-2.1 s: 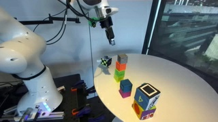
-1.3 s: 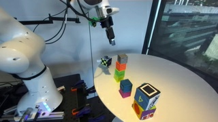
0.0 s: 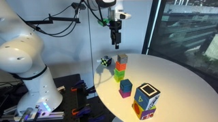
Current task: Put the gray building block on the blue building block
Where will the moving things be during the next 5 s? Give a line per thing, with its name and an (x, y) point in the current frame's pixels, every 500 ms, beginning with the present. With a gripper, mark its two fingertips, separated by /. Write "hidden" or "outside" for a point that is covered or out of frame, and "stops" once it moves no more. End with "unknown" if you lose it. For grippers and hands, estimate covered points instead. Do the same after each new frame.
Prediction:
gray building block: (122, 59) (122, 59) (122, 59) (122, 59) (122, 59) (122, 59) (122, 59) (123, 58) (124, 57) (126, 59) (126, 63)
gripper: (117, 49)/(113, 45) (119, 50)/(116, 46) (122, 53)/(118, 49) (124, 55)/(121, 51) (125, 57)/(121, 52) (125, 58)/(121, 54) (124, 59)/(121, 55) (124, 59)/(122, 57) (125, 56)/(123, 54) (128, 59)/(126, 56) (129, 65)/(126, 61)

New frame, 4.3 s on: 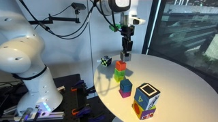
gray building block: (126, 56) (126, 61) (126, 66) (126, 71) (126, 75) (125, 80) stops
gripper: (127, 57)/(125, 54) (129, 62)/(127, 59) (128, 68)/(125, 64) (129, 73)/(125, 69) (129, 79)/(125, 75) (127, 81)/(123, 77) (129, 81)/(124, 77) (129, 82)/(125, 77) (129, 82)/(124, 77) (129, 79)/(123, 71) (127, 71)/(122, 63)

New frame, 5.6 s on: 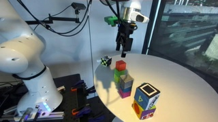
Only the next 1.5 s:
gripper: (122, 57)/(117, 51) (114, 49)/(111, 44) (107, 39)/(104, 35) (106, 33)/(102, 29)

